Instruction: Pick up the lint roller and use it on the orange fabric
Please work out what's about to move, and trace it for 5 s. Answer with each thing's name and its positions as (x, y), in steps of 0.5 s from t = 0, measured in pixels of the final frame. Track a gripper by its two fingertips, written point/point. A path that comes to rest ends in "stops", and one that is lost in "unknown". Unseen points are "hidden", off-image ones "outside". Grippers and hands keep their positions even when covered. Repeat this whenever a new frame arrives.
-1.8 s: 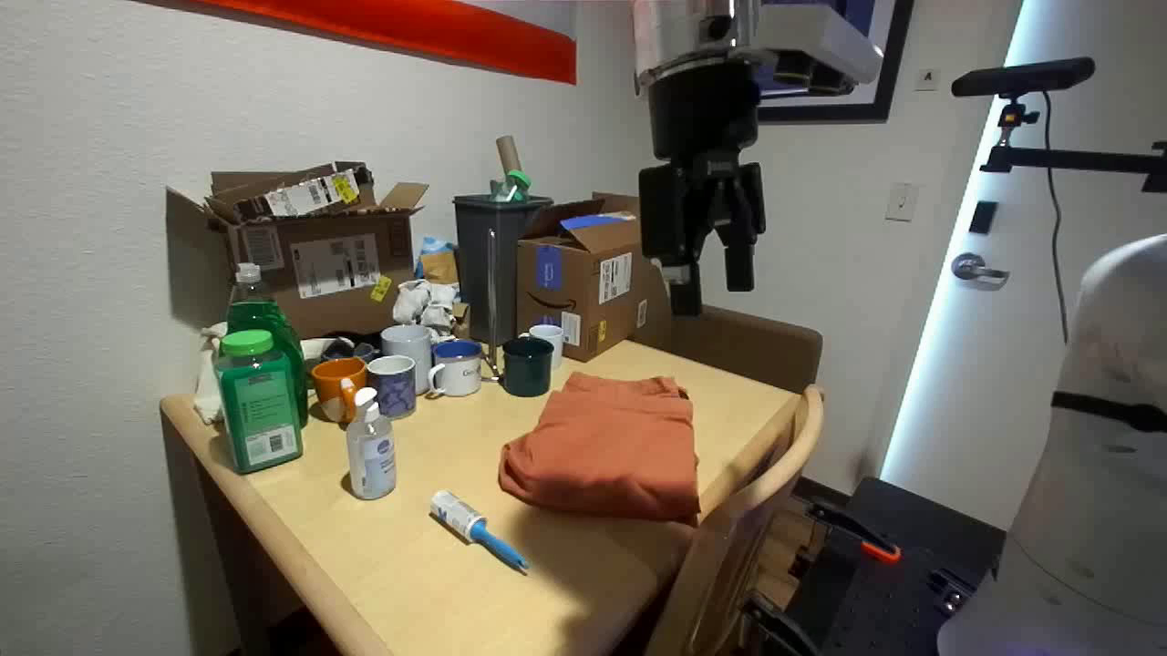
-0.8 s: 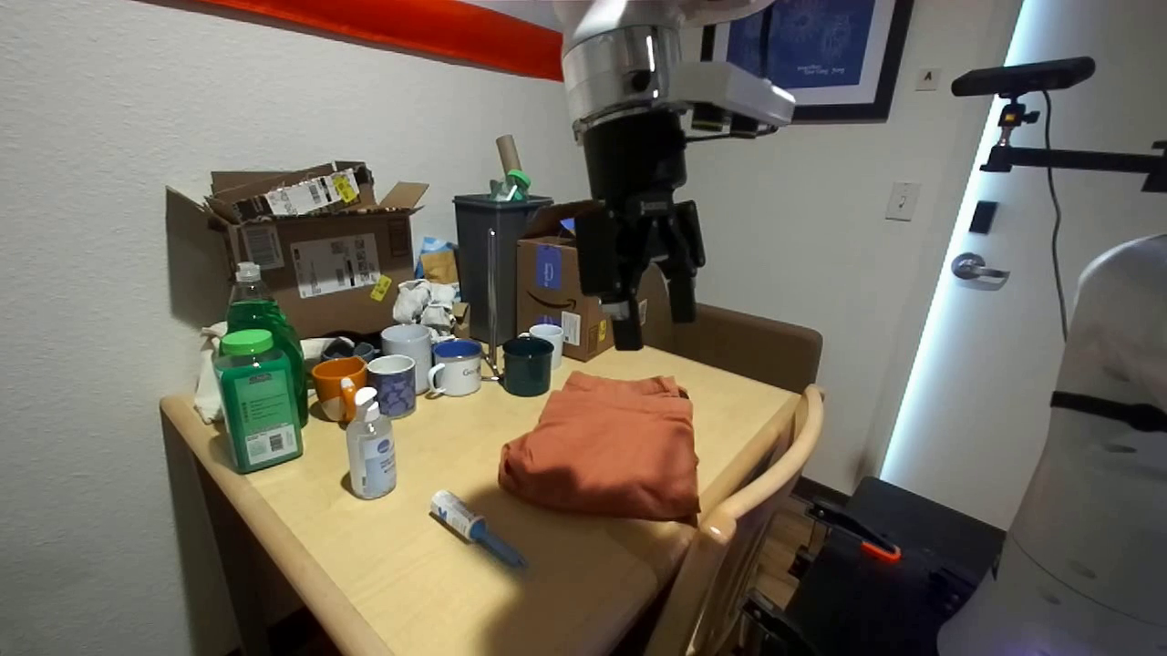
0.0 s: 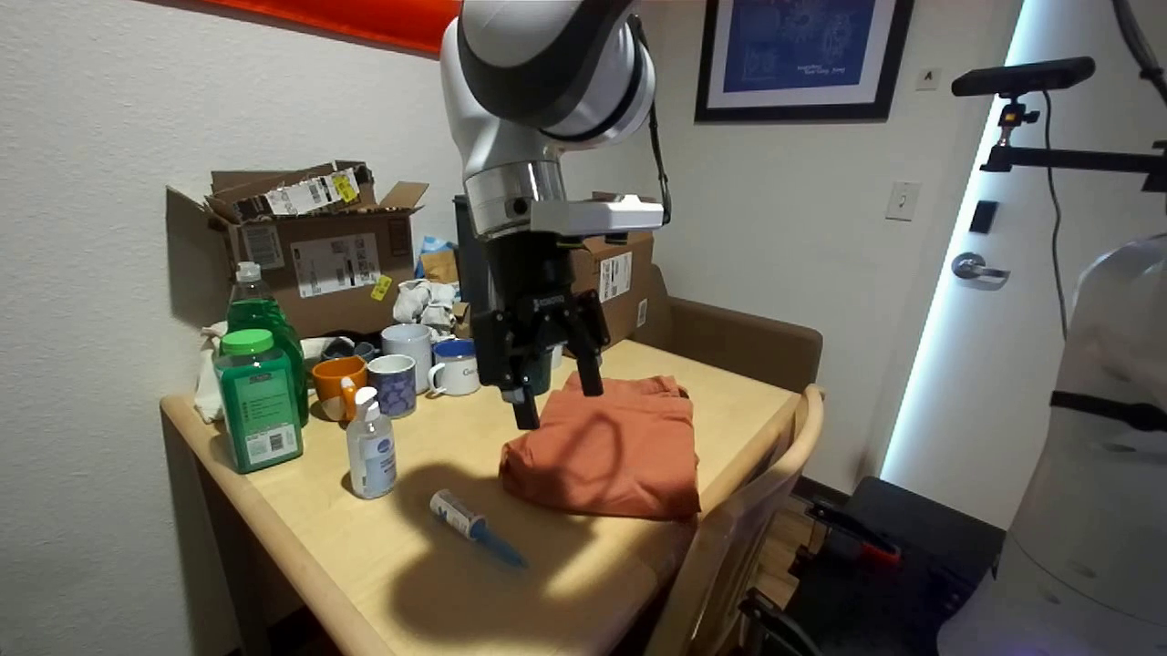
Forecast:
gripper: (588, 397)/(529, 426) (576, 407)/(519, 439) (567, 429)/(509, 461) (565, 470)/(508, 506) (549, 515)/(489, 554) (549, 533)/(488, 568) (550, 532)/(490, 572) (535, 531)/(475, 573) (536, 527)/(479, 565) (518, 543)/(495, 559) (509, 553)/(502, 558)

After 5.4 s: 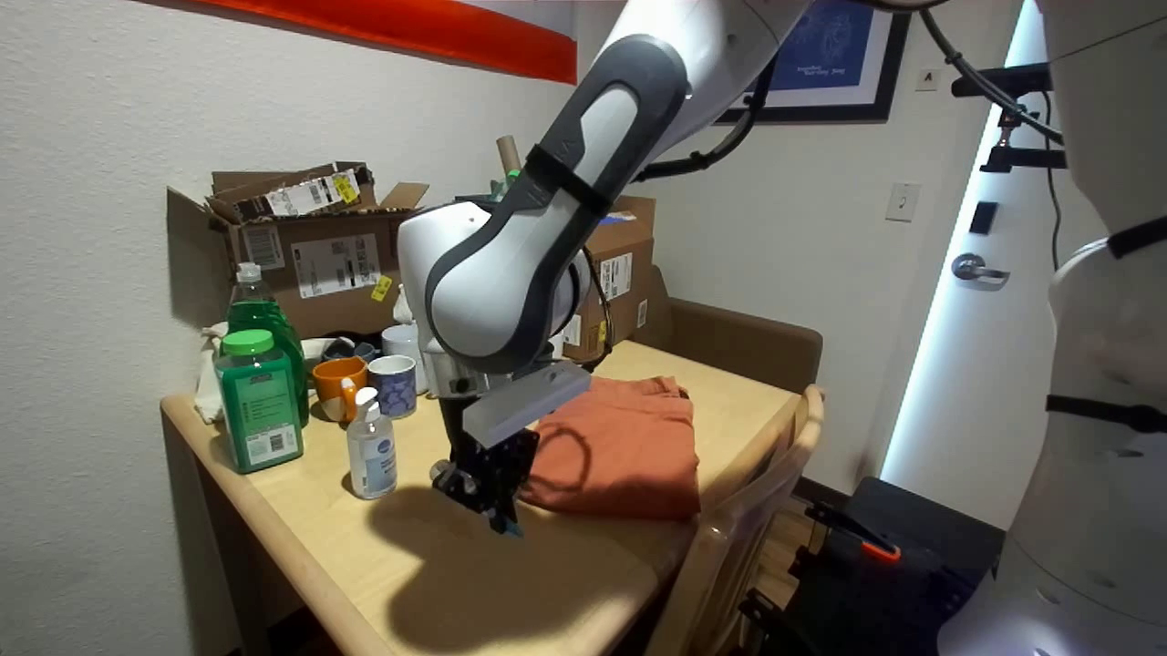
lint roller with blue handle: (474, 499) (501, 451) (547, 447) (568, 450) (570, 460) (572, 470) (584, 464) (596, 458) (620, 452) (647, 445) (653, 443)
gripper: (505, 522)/(498, 527) (526, 471)/(519, 475) (577, 471)/(570, 474) (592, 474)/(585, 477) (592, 500)/(585, 503) (598, 493)/(592, 496) (606, 486)/(600, 489) (618, 480)/(612, 482) (641, 470)/(635, 471) (670, 465)/(664, 466) (679, 458)/(672, 459)

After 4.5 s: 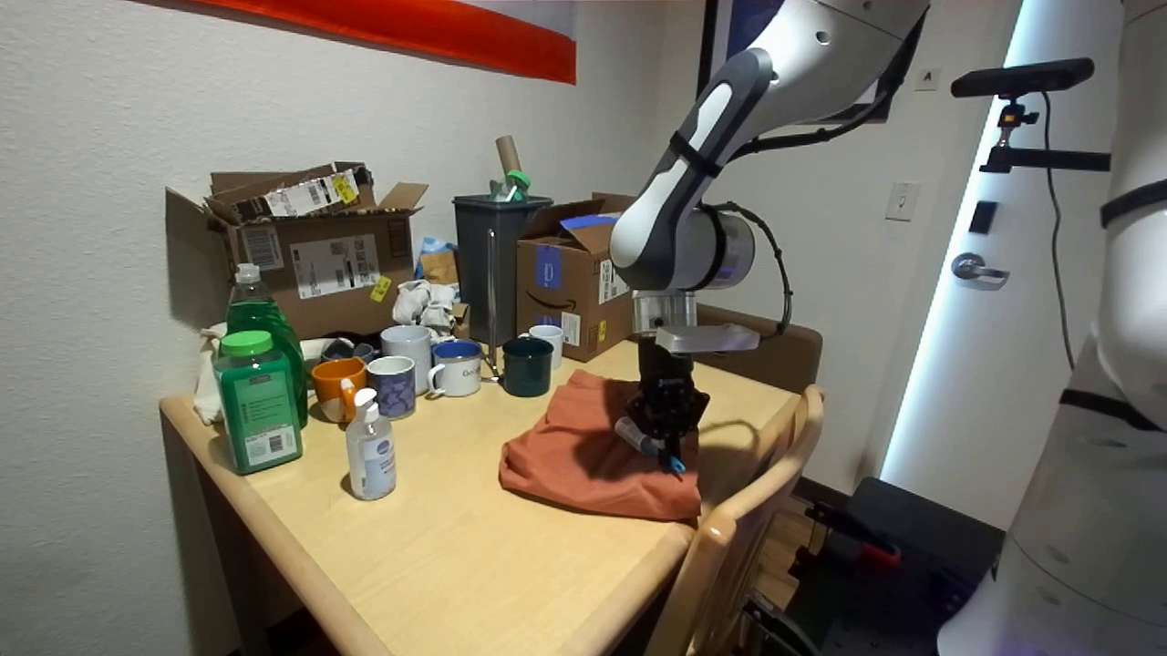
lint roller with blue handle: (649, 445) (653, 443) (657, 440) (660, 432) (668, 420) (680, 416) (681, 402) (679, 384) (672, 367) (668, 385) (663, 403)
gripper: (672, 464)/(666, 465) (679, 458)/(672, 459) (678, 458)/(672, 460) (682, 451)/(676, 452) (690, 439)/(684, 441) (700, 437)/(694, 438) (705, 427)/(699, 429) (697, 397)/(691, 399) (688, 380)/(682, 381) (685, 391)/(679, 392) (686, 417)/(681, 418)

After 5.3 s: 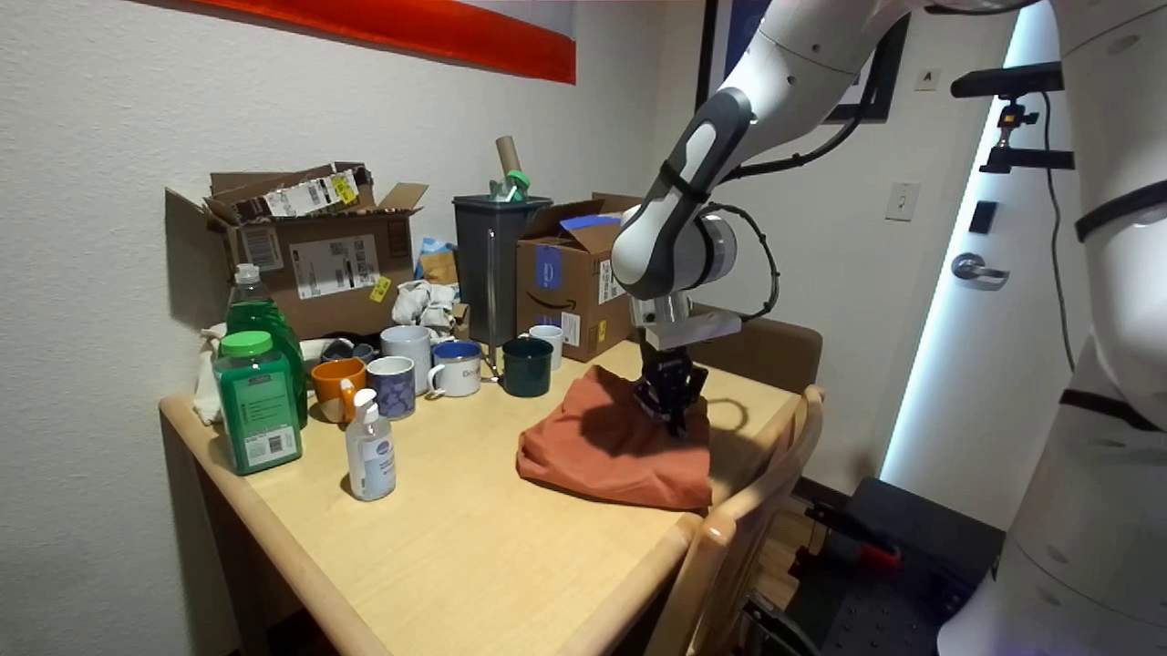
lint roller with blue handle: (660, 415) (649, 422) (636, 427) (622, 433) (605, 440) (588, 446) (577, 433) (582, 407) (591, 400) (593, 411) (602, 409)
gripper: (680, 430)/(674, 432) (671, 438)/(665, 440) (658, 446)/(652, 448) (647, 452)/(641, 454) (632, 458)/(627, 461) (615, 463)/(610, 467) (605, 451)/(599, 455) (607, 423)/(601, 426) (614, 412)/(609, 415) (614, 432)/(609, 434) (615, 433)/(610, 436)

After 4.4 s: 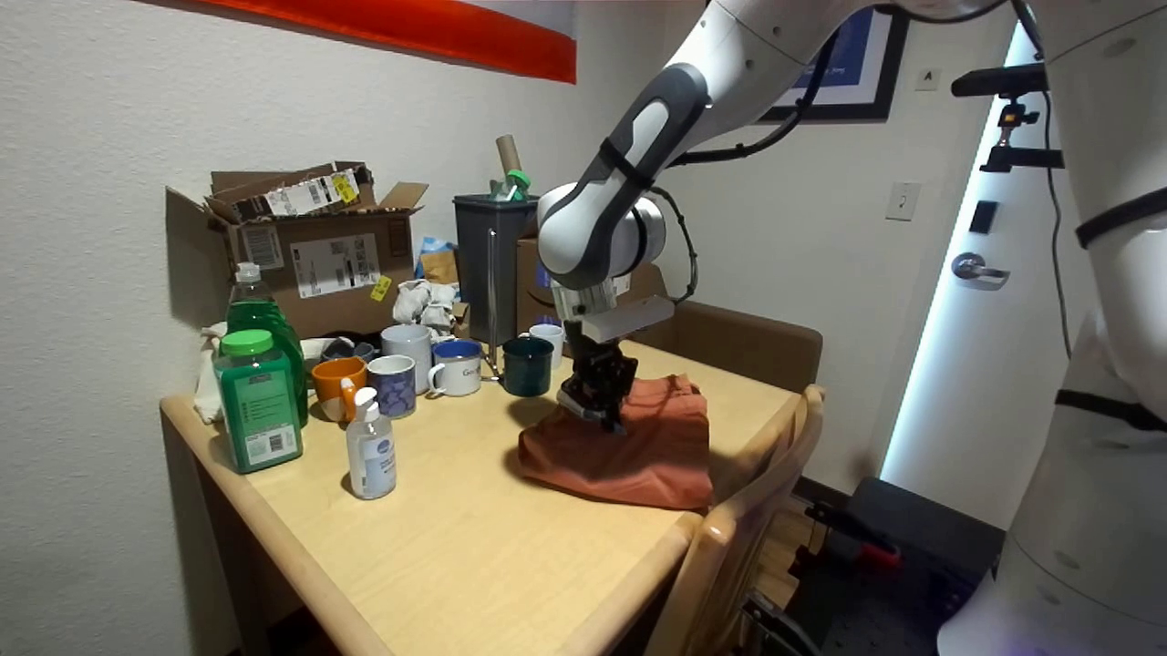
lint roller with blue handle: (591, 412) (601, 409) (610, 407) (622, 405) (644, 399) (670, 388) (689, 387) (698, 398) (707, 409) (697, 422) (680, 435)
gripper: (614, 427)/(609, 430) (614, 435)/(609, 438) (629, 422)/(624, 424) (643, 421)/(638, 423) (665, 417)/(660, 419) (684, 407)/(679, 408) (719, 392)/(714, 393) (728, 401)/(723, 401) (729, 425)/(723, 426) (724, 448)/(718, 449) (703, 456)/(697, 457)

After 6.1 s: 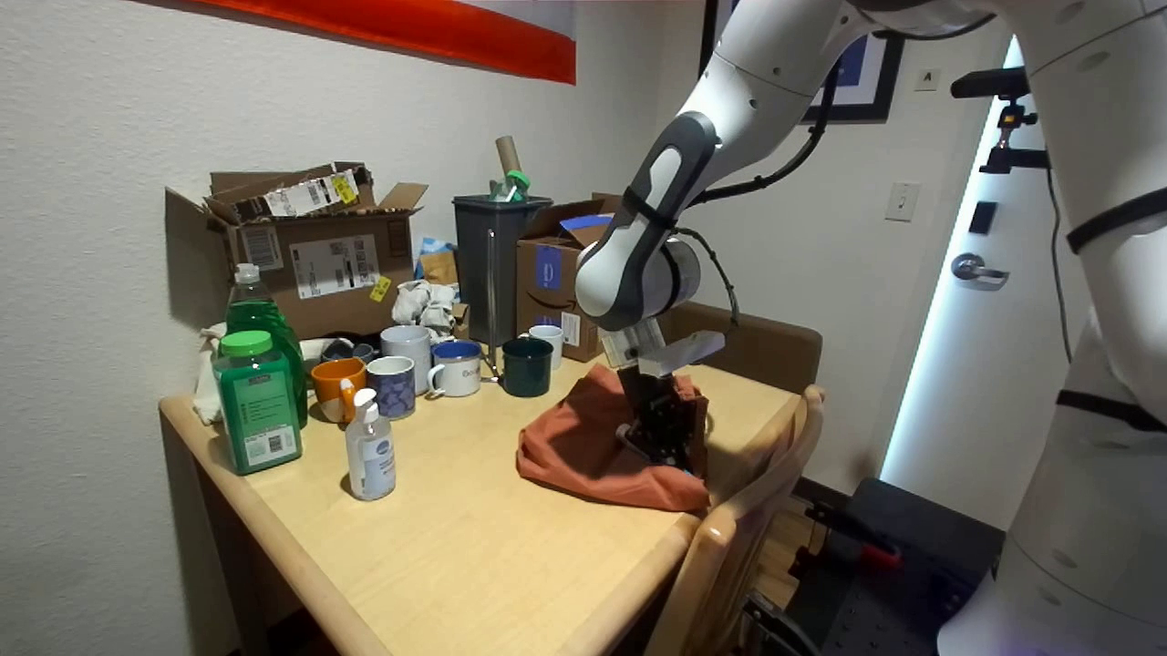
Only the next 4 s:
lint roller with blue handle: (656, 450) (651, 461) (653, 468) (636, 459) (619, 450) (601, 450) (587, 450) (579, 453) (545, 468)
gripper: (685, 474)/(680, 477) (681, 481)/(677, 485) (686, 485)/(683, 490) (678, 468)/(675, 474) (657, 466)/(653, 472) (632, 470)/(629, 476) (626, 470)/(623, 475) (622, 472)/(619, 477) (580, 490)/(577, 496)

